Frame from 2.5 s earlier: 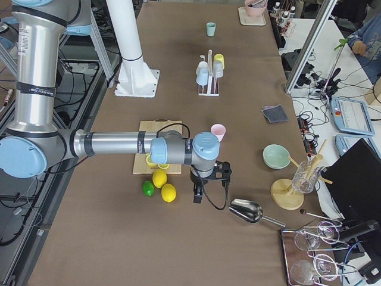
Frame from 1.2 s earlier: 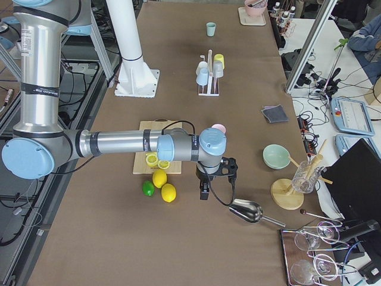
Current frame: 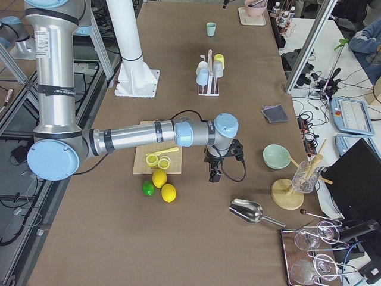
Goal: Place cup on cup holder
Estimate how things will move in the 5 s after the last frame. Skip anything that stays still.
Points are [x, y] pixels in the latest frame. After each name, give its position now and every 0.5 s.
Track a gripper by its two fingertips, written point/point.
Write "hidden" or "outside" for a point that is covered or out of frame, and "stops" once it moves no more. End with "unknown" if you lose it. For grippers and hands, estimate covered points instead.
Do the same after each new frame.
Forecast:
robot's left gripper: [227, 6]/[224, 11] [230, 9]/[227, 14] [230, 13]/[228, 18] [227, 20]/[224, 25] [222, 26]/[218, 31] [218, 28]/[214, 32] [218, 29]/[213, 33] [217, 30]/[213, 35] stops
robot's right gripper: [206, 162]/[211, 179] [214, 149]/[220, 165] [217, 133]/[225, 146] [213, 123]/[225, 133] [219, 116]/[233, 123] [216, 113]/[231, 118] [212, 113]/[227, 116] [212, 116]/[227, 120] [211, 117]/[227, 120] [210, 120]/[225, 124] [208, 122]/[223, 126]

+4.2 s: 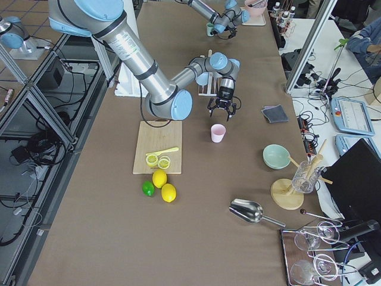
mint green cup: [211, 29] [211, 29] [211, 29] [211, 29] [211, 29] [211, 29] [211, 29] [211, 28] [211, 26] [212, 24] [213, 19]
robot's left gripper: [216, 31]/[210, 35] [216, 32]/[211, 36] [215, 32]/[210, 36] [214, 31]/[209, 35] [213, 30]/[207, 34] [212, 31]/[206, 35] [212, 31]/[206, 35] [212, 31]/[206, 35] [210, 32]/[206, 34] [212, 25]/[207, 28] [212, 11]/[207, 14]
robot's right gripper: [211, 118]/[226, 122] [209, 121]/[224, 125] [207, 124]/[222, 128] [207, 127]/[222, 130] [206, 129]/[221, 131] [206, 129]/[221, 131] [207, 130]/[222, 132] [209, 132]/[224, 133] [211, 133]/[226, 135] [211, 135]/[226, 137] [211, 137]/[226, 138]

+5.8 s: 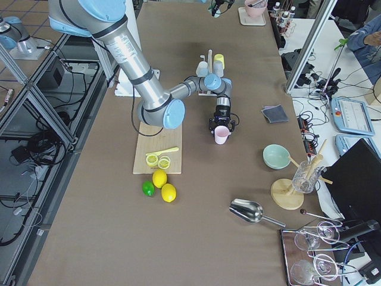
pink cup: [221, 135] [223, 134] [225, 133] [225, 132] [224, 130] [226, 127] [231, 119] [235, 111] [240, 102] [241, 89] [239, 72]
mint green cup: [215, 11] [224, 18] [232, 24] [224, 26] [216, 27] [209, 30] [202, 35] [200, 39] [202, 41] [203, 44] [203, 47]
robot's left gripper: [217, 12]/[213, 18] [229, 19]/[226, 24] [236, 25]/[232, 30] [236, 22]/[230, 25] [227, 24]/[220, 26] [211, 31]/[205, 35] [203, 36]/[198, 41] [206, 36]/[200, 41] [208, 39]/[203, 45] [209, 42]/[204, 48] [209, 45]/[204, 51]
robot's right gripper: [214, 138]/[226, 139] [215, 139]/[227, 140] [218, 137]/[230, 139] [216, 136]/[228, 139] [217, 133]/[228, 137] [221, 123]/[233, 127] [227, 115]/[238, 117] [229, 110]/[241, 110] [234, 99]/[246, 100] [240, 89]/[251, 91] [235, 70]/[247, 71]

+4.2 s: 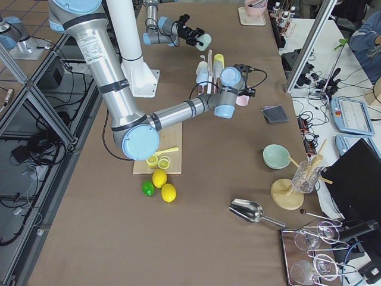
pink cup: [242, 98] [240, 81] [238, 65] [232, 59] [228, 55] [227, 56] [226, 58] [225, 60] [224, 61] [222, 62] [221, 63]
mint green cup: [203, 42] [203, 45] [204, 48] [204, 49] [204, 49] [204, 49] [204, 50] [204, 51] [203, 54] [202, 57] [201, 60]
robot's left gripper: [209, 40]/[204, 46] [209, 44]/[204, 50] [209, 46]/[204, 52] [209, 46]/[204, 53] [209, 46]/[204, 53] [209, 47]/[204, 53] [209, 48]/[204, 55] [209, 49]/[204, 56] [209, 51]/[204, 57] [209, 49]/[203, 58] [211, 43]/[205, 52]
robot's right gripper: [237, 94]/[249, 96] [238, 80]/[250, 82] [232, 65]/[244, 65] [225, 57]/[237, 58] [222, 52]/[233, 54] [220, 54]/[232, 56] [219, 56]/[230, 57] [219, 58]/[230, 59] [220, 59]/[230, 59] [217, 59]/[228, 60] [216, 60]/[226, 60]

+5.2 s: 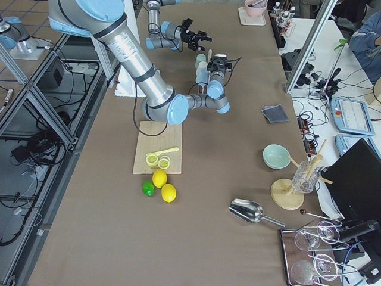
pink cup: [220, 63] [219, 70] [218, 72] [218, 73] stops
robot's left gripper: [212, 41]/[206, 50] [218, 32]/[211, 40] [226, 26]/[219, 35] [239, 17]/[233, 27] [252, 16]/[244, 27] [255, 24]/[248, 32] [247, 26]/[242, 34] [236, 16]/[232, 25] [220, 13]/[218, 20] [213, 3]/[214, 8] outside/[211, 3]
robot's right gripper: [215, 60]/[226, 61] [215, 61]/[225, 62] [214, 62]/[225, 62] [212, 62]/[226, 63] [213, 62]/[227, 63] [217, 62]/[232, 63] [222, 66]/[236, 69] [228, 75]/[241, 80] [235, 87]/[246, 95] [240, 104]/[248, 116] [236, 119]/[241, 132]

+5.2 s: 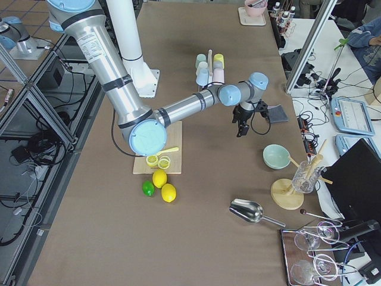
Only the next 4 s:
robot's right gripper: [231, 126]/[235, 139] [214, 149]/[215, 165] [199, 178]/[200, 198] [192, 191]/[192, 213] [191, 194]/[191, 216] [193, 193]/[193, 215] stops

